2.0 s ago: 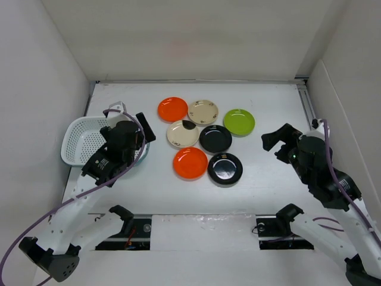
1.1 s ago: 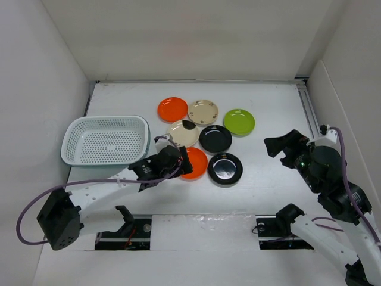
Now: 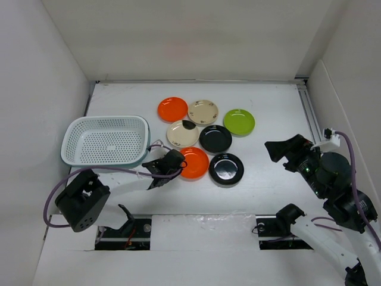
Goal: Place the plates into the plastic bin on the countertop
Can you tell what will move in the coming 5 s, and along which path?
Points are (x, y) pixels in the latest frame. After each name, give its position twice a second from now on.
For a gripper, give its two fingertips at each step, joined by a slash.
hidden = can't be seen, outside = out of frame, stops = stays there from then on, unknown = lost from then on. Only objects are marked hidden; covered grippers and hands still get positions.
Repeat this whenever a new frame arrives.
orange plate: (192, 163) (188, 144) (142, 118) (129, 136) (127, 146) stops
glossy black plate: (226, 169) (226, 169) (226, 169) (226, 169) (226, 169) (226, 169) (226, 169) (227, 170) (175, 118) (126, 130) (127, 143)
robot's left gripper: (177, 169)/(178, 168) (171, 147)/(172, 147) (118, 125)/(119, 124) (114, 142)/(115, 141) (111, 149)/(123, 130) (187, 145)/(205, 140) (205, 166)/(218, 164) (212, 167)/(213, 167) (158, 122)/(159, 121) (112, 139)/(113, 138) (112, 153)/(117, 144)
robot's right gripper: (267, 142)/(283, 149) (267, 142)/(283, 149) (264, 144)/(280, 150) (260, 145)/(275, 150) (259, 145)/(274, 150) (259, 145)/(274, 150) (262, 148)/(277, 154) (262, 148)/(277, 154) (260, 149)/(275, 155) (251, 147)/(266, 152) (250, 147)/(265, 152)

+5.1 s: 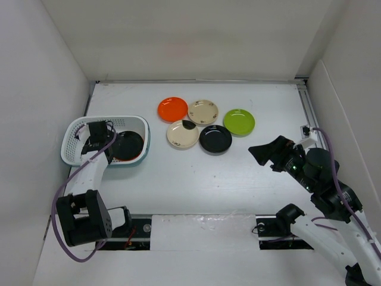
black plate: (215, 139) (215, 139) (215, 139) (215, 139) (215, 139) (222, 140) (194, 114) (129, 123) (127, 143) stops
robot's left gripper: (111, 154)/(119, 141) (116, 134)/(130, 118) (162, 141)/(179, 135) (194, 160)/(211, 151) (207, 150)/(213, 145) (211, 149)/(211, 148) (203, 130)/(204, 129) (122, 130)/(123, 129) (116, 153)/(117, 150) (102, 139)/(113, 119) (132, 145)/(143, 131)
robot's right gripper: (250, 147)/(265, 151) (247, 145)/(261, 150) (238, 146)/(252, 154) (253, 136)/(265, 145) (256, 139)/(268, 147) (255, 140)/(268, 148) (256, 141)/(269, 148) (256, 140)/(269, 147) (254, 141)/(267, 147) (253, 140)/(266, 146) (244, 139)/(258, 146)

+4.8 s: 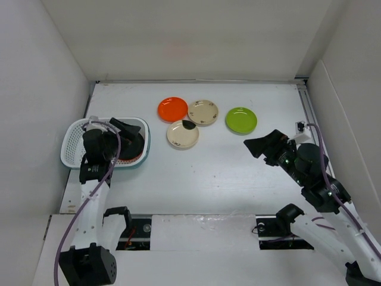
cream plate with dark patch: (183, 133) (183, 133) (183, 133) (183, 133) (187, 131) (193, 136) (172, 111) (125, 126) (125, 142) stops
robot's left gripper: (127, 142)/(138, 127) (141, 124)/(156, 112) (168, 154)/(182, 140) (173, 153)/(183, 142) (182, 146)/(184, 143) (184, 146)/(185, 145) (165, 118)/(166, 118) (111, 140)/(111, 139) (113, 158)/(119, 144) (113, 134)/(125, 117) (178, 126)/(192, 111)
robot's right gripper: (245, 140)/(259, 146) (241, 134)/(257, 141) (243, 131)/(258, 138) stops

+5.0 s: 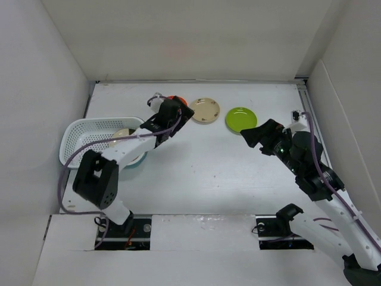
orange plate: (173, 108) (173, 108) (173, 107) (177, 105) (178, 102) (142, 116) (125, 135) (126, 144) stops
robot's left gripper: (178, 126)/(192, 111) (176, 133)/(184, 116) (174, 120)/(177, 112) (177, 118)/(177, 117) (174, 109)/(174, 108) (131, 116)/(131, 115) (118, 148)/(118, 147) (109, 149)/(118, 129) (184, 121)/(202, 113) (188, 120)/(202, 111) (196, 113)/(199, 111)
robot's right gripper: (243, 130)/(257, 136) (247, 130)/(261, 135) (245, 131)/(259, 135) (250, 131)/(264, 135) (251, 132)/(266, 136) (252, 132)/(266, 136) (248, 133)/(262, 136) (249, 134)/(263, 136) (249, 129)/(264, 134) (250, 125)/(265, 130) (247, 125)/(262, 130)

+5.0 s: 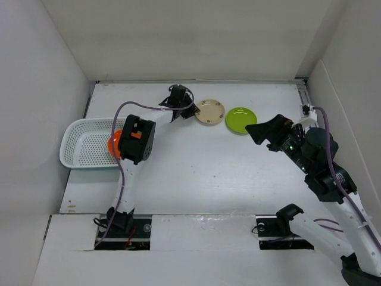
beige floral plate: (210, 111) (203, 108) (126, 100) (121, 124) (124, 138) (125, 142) stops
robot's left gripper: (196, 113)/(199, 111) (191, 110)/(192, 109) (117, 104)/(117, 103) (107, 133)/(108, 132) (106, 147)/(111, 137) (107, 130)/(120, 114) (146, 129)/(162, 118) (176, 120)/(193, 112) (176, 122)/(193, 114) stops
robot's right gripper: (247, 125)/(262, 130) (245, 125)/(260, 130) (252, 127)/(265, 139) (267, 128)/(276, 143) (266, 126)/(275, 141) (259, 131)/(267, 144) (254, 124)/(257, 130) (253, 123)/(254, 124) (251, 120)/(253, 123) (251, 124)/(255, 128) (253, 120)/(254, 121)

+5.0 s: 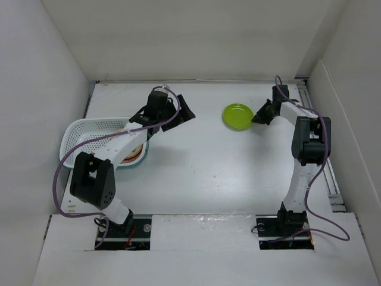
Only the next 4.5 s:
green plate: (238, 116) (240, 114) (234, 116) (218, 115) (190, 110) (114, 117) (122, 136) (125, 140) stops
robot's left gripper: (177, 124)/(195, 116) (178, 124)/(195, 117) (187, 123)/(203, 116) (196, 126)/(206, 122) (180, 113)/(181, 113) (110, 133)/(111, 132) (113, 149)/(123, 133) (116, 147)/(131, 131) (117, 153)/(132, 137) (113, 146)/(130, 131)
robot's right gripper: (253, 120)/(254, 121) (254, 122)/(254, 122) (249, 119)/(249, 119) (226, 119)/(226, 119) (213, 120)/(226, 128) (208, 139)/(222, 144) (209, 134)/(224, 137) (217, 134)/(234, 136) (234, 132)/(252, 133) (251, 133)/(270, 134)

